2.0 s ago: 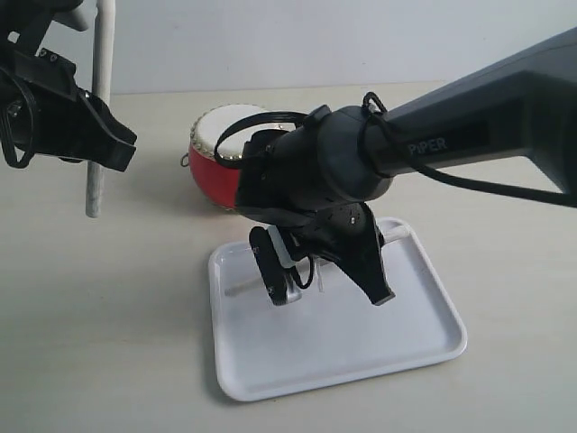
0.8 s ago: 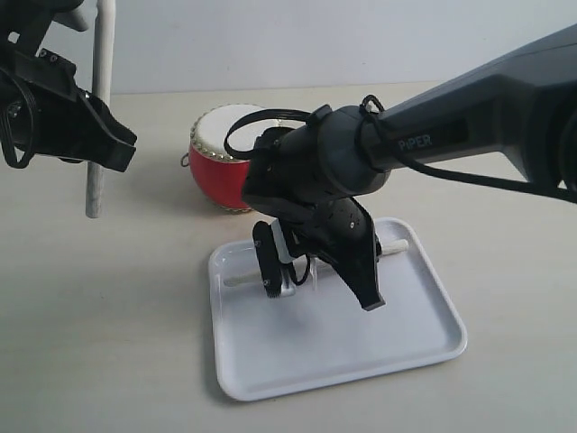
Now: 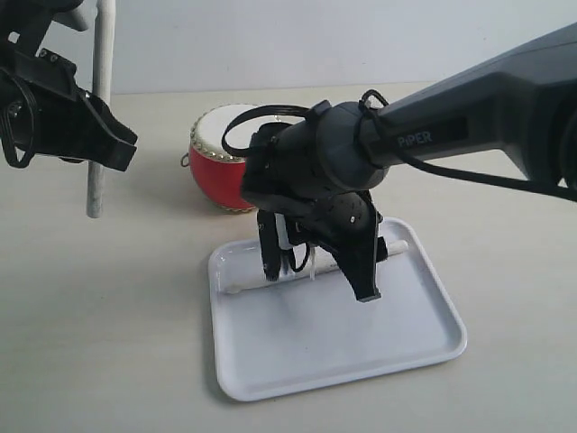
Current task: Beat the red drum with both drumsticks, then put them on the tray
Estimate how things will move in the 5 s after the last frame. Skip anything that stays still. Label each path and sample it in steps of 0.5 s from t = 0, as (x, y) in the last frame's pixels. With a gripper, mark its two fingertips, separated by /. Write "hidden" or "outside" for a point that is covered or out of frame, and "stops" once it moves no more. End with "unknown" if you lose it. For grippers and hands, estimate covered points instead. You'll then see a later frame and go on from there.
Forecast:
white wooden drumstick: (100, 96) (104, 91) (99, 87) (94, 82) (101, 81) (120, 85) (139, 89) (140, 89) (139, 80) (207, 77) (278, 195)
robot's left gripper: (122, 139)/(134, 146) (128, 134)/(141, 140) (126, 99)/(135, 99) (147, 105)/(151, 102) (173, 109)/(176, 105) (178, 110)/(181, 106) (196, 116)/(198, 112) (196, 116)/(198, 112) (190, 120)/(204, 102) (93, 95)/(98, 81) (96, 93)/(96, 93)
robot's right gripper: (381, 264)/(371, 229) (265, 254)/(274, 217) (183, 193)/(207, 169) (155, 143)/(183, 122) (143, 142)/(172, 123) (160, 186)/(187, 169) (156, 181)/(180, 165) (163, 176)/(172, 170) (156, 168)/(166, 164) (301, 77)/(311, 71) (410, 226)/(406, 213)

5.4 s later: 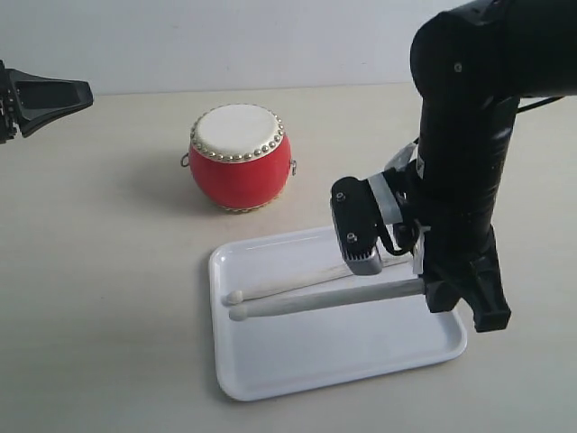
white wooden drumstick: (340, 298) (338, 299) (337, 300) (337, 305) (335, 316) (333, 328) (334, 334) stops
robot's left gripper: (96, 94)/(96, 93) (97, 95)/(97, 95) (97, 95)/(97, 95) (97, 95)/(97, 95) (97, 96)/(97, 95) (97, 97)/(98, 96) (97, 97)/(97, 96) (116, 117)/(116, 117) (69, 135)/(70, 136) (41, 140)/(41, 140) (152, 164)/(153, 164)
robot's right gripper: (438, 313)/(432, 299) (427, 334)/(423, 321) (440, 308)/(433, 294) (419, 307)/(413, 293) (413, 317)/(407, 305) (414, 334)/(400, 299) (410, 314)/(395, 270) (401, 252)/(400, 233) (353, 202)/(354, 201) (374, 130)/(375, 129) (371, 117)/(371, 117)

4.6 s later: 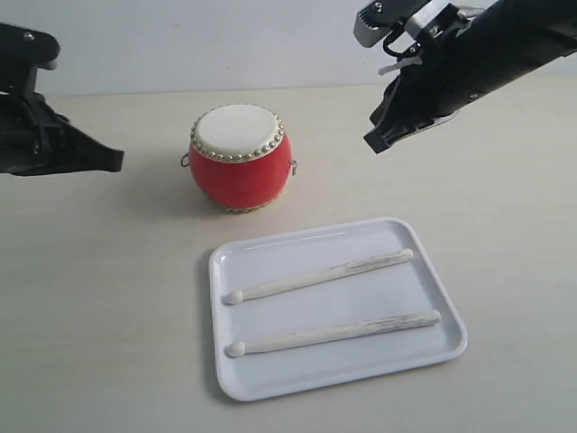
robot's left gripper: (75, 141)/(75, 141) (172, 151)/(172, 152) (140, 83)/(141, 83) outside outside outside outside outside stops
robot's right gripper: (375, 125)/(375, 125) (371, 117)/(371, 116) (370, 116)/(371, 116) (370, 116)/(371, 116) (370, 116)/(371, 116) (370, 116)/(371, 116) (370, 116)/(371, 116) (370, 116)/(371, 116) (370, 116)/(371, 116) (371, 110)/(371, 109) outside

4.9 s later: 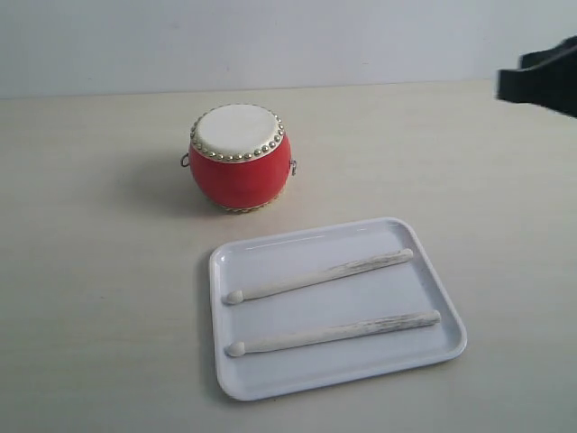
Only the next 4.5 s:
robot's right gripper: (519, 71)/(519, 71) outside outside outside outside outside stops

